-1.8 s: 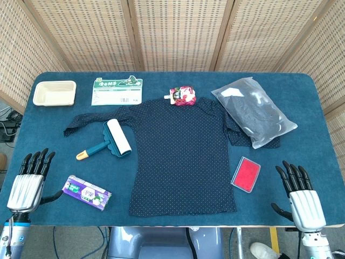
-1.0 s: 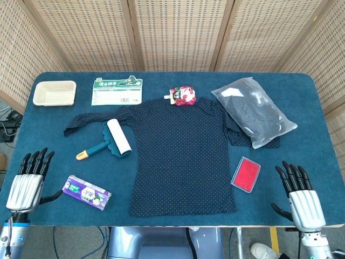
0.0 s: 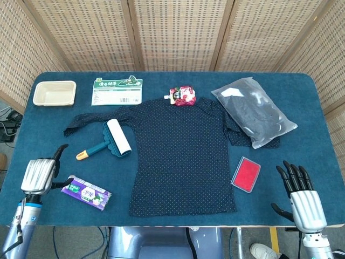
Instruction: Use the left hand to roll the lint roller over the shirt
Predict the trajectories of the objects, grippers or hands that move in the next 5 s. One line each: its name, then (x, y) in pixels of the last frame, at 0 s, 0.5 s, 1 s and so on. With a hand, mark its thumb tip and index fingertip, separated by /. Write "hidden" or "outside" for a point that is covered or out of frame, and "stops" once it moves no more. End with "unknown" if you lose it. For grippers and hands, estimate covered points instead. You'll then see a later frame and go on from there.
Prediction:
teal lint roller with white roll: (112, 141) (112, 141) (112, 141) (112, 141) (112, 141) (111, 141) (110, 139) (115, 137) (127, 136) (137, 137) (153, 139)
left robot hand: (73, 179)/(68, 145) (77, 168)/(72, 148) (89, 162)/(84, 145) (99, 156)/(94, 144) (100, 155)/(96, 143) (101, 154)/(97, 145) (98, 150)/(95, 141) (100, 145)/(99, 136) (113, 141)/(112, 134) (124, 141)/(125, 134) (142, 142)/(144, 135)
right robot hand: (272, 203)/(277, 166) (272, 203)/(277, 165) (271, 202)/(277, 165) (272, 202)/(278, 164) (272, 202)/(278, 164) (272, 201)/(278, 164) (273, 201)/(280, 163) (275, 200)/(283, 162) (279, 197)/(287, 160) (283, 195)/(292, 157) (284, 193)/(294, 156)

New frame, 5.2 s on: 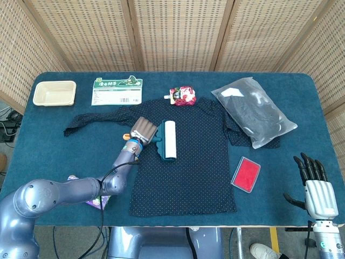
teal lint roller with white roll: (161, 140) (177, 142) (160, 142) (135, 139) (153, 142) (177, 147) (162, 146) (131, 144) (118, 147) (108, 151) (108, 151)
left robot hand: (151, 143)/(154, 135) (167, 145)/(170, 138) (150, 145)/(153, 137) (123, 144)/(126, 135) (143, 146)/(147, 138) (167, 151)/(170, 142) (153, 149)/(156, 141) (118, 149)/(120, 140) (105, 152)/(108, 139) (96, 161)/(103, 129) (83, 176)/(82, 140)
right robot hand: (284, 193)/(294, 156) (285, 193)/(295, 156) (283, 195)/(292, 158) (277, 197)/(283, 160) (277, 197)/(284, 159) (279, 196)/(286, 159) (275, 198)/(282, 160) (268, 203)/(271, 166) (265, 205)/(267, 168) (265, 206)/(267, 168) (268, 203)/(272, 166)

